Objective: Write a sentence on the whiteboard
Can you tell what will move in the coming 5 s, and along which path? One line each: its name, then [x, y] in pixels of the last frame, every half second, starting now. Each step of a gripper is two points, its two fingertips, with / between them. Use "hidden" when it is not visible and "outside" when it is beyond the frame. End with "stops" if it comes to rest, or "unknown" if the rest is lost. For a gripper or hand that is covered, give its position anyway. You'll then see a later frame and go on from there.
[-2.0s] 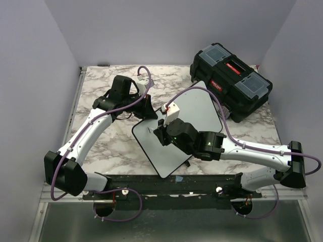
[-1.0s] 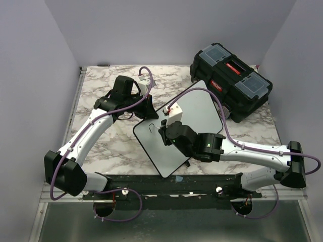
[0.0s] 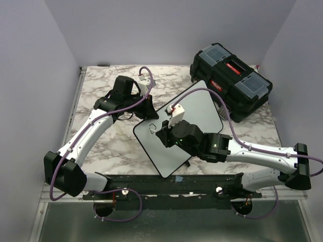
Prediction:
white marker pen: [164, 135] [165, 133] [167, 130] [168, 128] [169, 129] [169, 130] [170, 131] [171, 126] [178, 123] [184, 126] [183, 122]
robot's right gripper: [157, 132]/[158, 131] [166, 123]/[167, 123] [164, 125]/[165, 125] [164, 125]/[165, 125] [166, 128]/[167, 128] [167, 131]/[168, 130] [165, 127]/[166, 127] [165, 123]/[166, 123] [174, 119]/[176, 119] [180, 122]/[181, 122] [178, 120]/[179, 119]

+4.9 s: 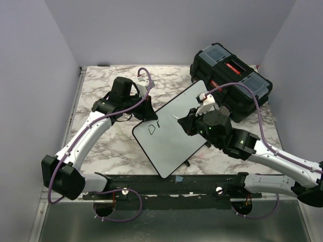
white marker pen: [184, 122] [178, 124] [175, 126] [174, 125] [173, 124] [172, 125] [172, 127] [177, 125] [180, 119] stops
robot's right gripper: [179, 119]/[180, 119] [173, 122]/[174, 121] [170, 124]/[171, 124] [168, 124]/[169, 124] [170, 122]/[171, 122] [168, 122]/[169, 122] [167, 124]/[168, 124] [173, 125]/[174, 125] [175, 115]/[176, 115] [174, 115]/[175, 115] [172, 116]/[173, 116]

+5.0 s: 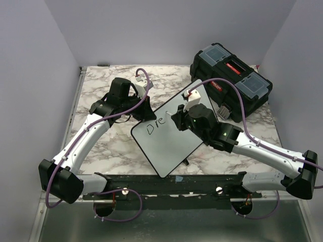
white marker pen: [178, 118] [179, 122] [180, 124] [178, 120] [177, 118] [179, 121] [180, 123] [182, 121] [184, 118] [186, 116] [188, 115]
robot's right gripper: [172, 116]/[173, 116] [173, 123]/[174, 122] [176, 121]/[177, 120] [173, 115]/[174, 114] [173, 115]/[174, 114] [172, 114]/[173, 114] [175, 120]/[176, 119] [178, 121]/[178, 121] [181, 114]/[182, 113] [182, 113]/[183, 112] [184, 112]/[185, 112]

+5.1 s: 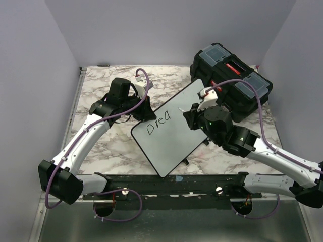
white marker pen: [189, 115] [190, 117] [192, 119] [191, 119] [188, 119] [184, 119] [181, 118] [181, 119] [183, 120] [181, 116] [184, 117]
robot's right gripper: [185, 112]/[186, 112] [196, 115]/[197, 115] [193, 116]/[194, 115] [187, 117]/[188, 117] [185, 116]/[186, 116] [179, 117]/[179, 117] [177, 115]/[178, 115] [177, 116]/[178, 116] [179, 119]/[180, 119] [177, 112]/[178, 112] [181, 115]/[182, 115]

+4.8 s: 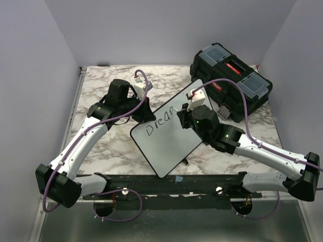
whiteboard: [177, 128] [177, 128] [177, 128] [177, 128] [177, 128] [176, 128] [174, 125] [174, 122] [175, 120] stops
white marker pen: [183, 115] [186, 120] [184, 116] [184, 114] [187, 117] [190, 117] [192, 115] [192, 112] [191, 109] [190, 104] [188, 99]
robot's left gripper: [155, 116]/[155, 116] [154, 116]/[155, 116] [154, 116]/[155, 116] [154, 116]/[155, 116] [154, 116]/[155, 116] [155, 116]/[155, 116] [153, 114]/[154, 114] [155, 111]/[155, 112] [155, 109]/[156, 109] stops
robot's right gripper: [179, 112]/[180, 111] [182, 117]/[183, 117] [179, 113]/[180, 113] [181, 110]/[182, 110] [183, 115]/[184, 114] [186, 114]/[187, 114] [189, 112]/[190, 112] [188, 111]/[189, 111] [189, 104]/[190, 104] [187, 96]/[188, 96] [183, 97]/[184, 96]

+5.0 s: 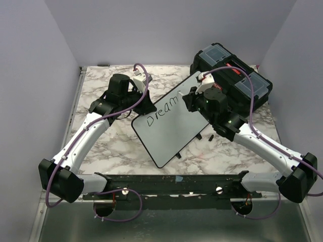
white marker pen: [188, 99] [188, 104] [190, 105] [190, 108] [189, 113] [188, 117] [181, 126] [173, 137] [166, 140] [162, 142] [163, 140]
robot's right gripper: [183, 97]/[184, 96] [183, 102]/[184, 101] [187, 102]/[188, 102] [186, 106]/[186, 106] [188, 108]/[189, 107] [183, 115]/[184, 115] [176, 126]/[176, 126] [168, 135]/[169, 134] [162, 138]/[163, 138] [158, 141]/[158, 140] [159, 138]/[160, 137]

